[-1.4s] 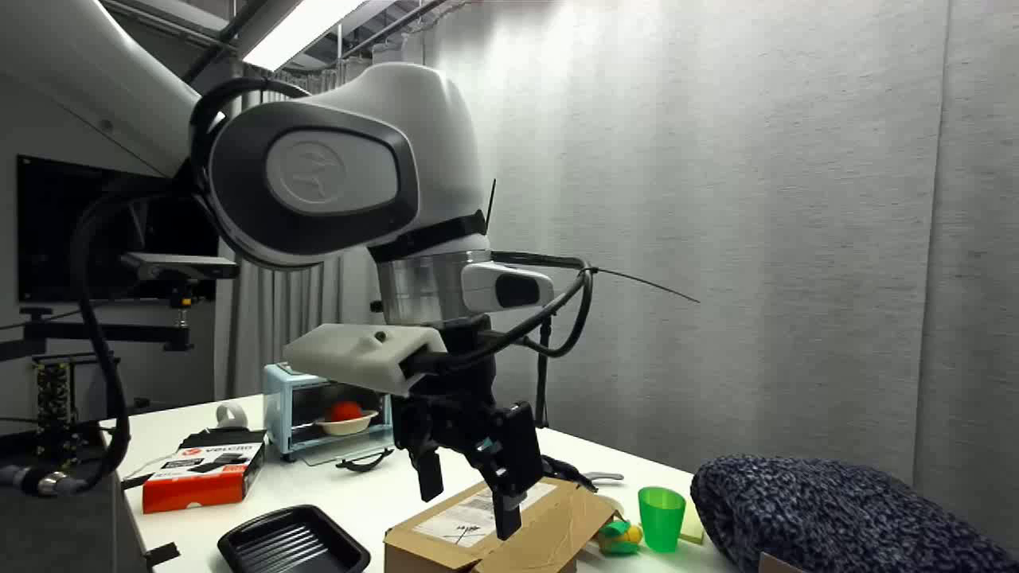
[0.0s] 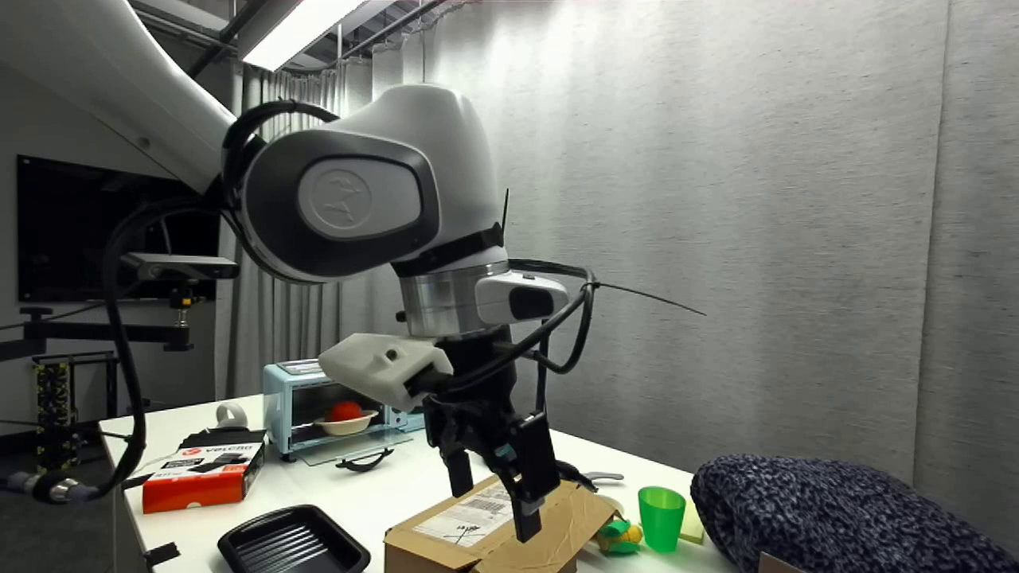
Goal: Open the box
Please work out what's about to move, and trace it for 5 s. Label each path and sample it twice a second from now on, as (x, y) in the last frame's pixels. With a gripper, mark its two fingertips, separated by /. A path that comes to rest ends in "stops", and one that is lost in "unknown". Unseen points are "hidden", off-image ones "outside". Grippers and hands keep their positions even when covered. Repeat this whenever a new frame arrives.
brown cardboard box: (490, 535) (490, 535) (490, 535) (490, 535) (489, 534) (487, 533) (484, 532) (479, 524) (473, 514) (467, 500) (461, 488)
gripper: (528, 532)/(466, 494) (580, 562)/(516, 523) outside/(562, 544) outside outside outside (575, 550)/(575, 550) (564, 491)/(564, 491) (526, 457)/(526, 457) (497, 413)/(496, 412) (463, 402)/(463, 401)

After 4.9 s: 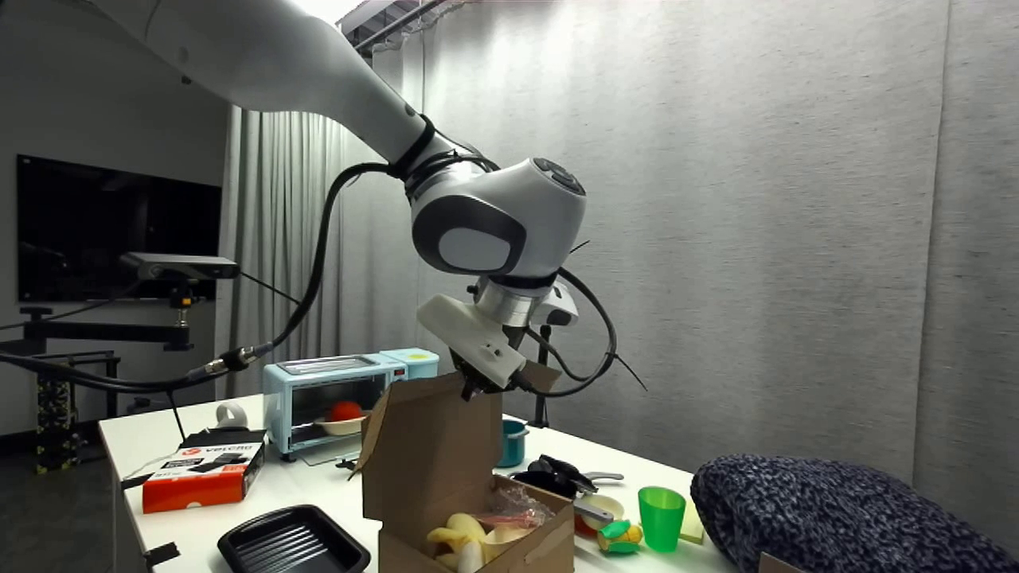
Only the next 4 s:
brown cardboard box: (462, 489) (455, 487) (448, 486) (447, 485) (441, 490) stops
gripper: (468, 400)/(467, 399) (439, 409)/(439, 409) (424, 420)/(423, 420) (443, 442)/(442, 441) (435, 450)/(434, 449) (418, 465)/(417, 465) (448, 472)/(447, 472) (510, 408)/(510, 408) (535, 381)/(514, 381)

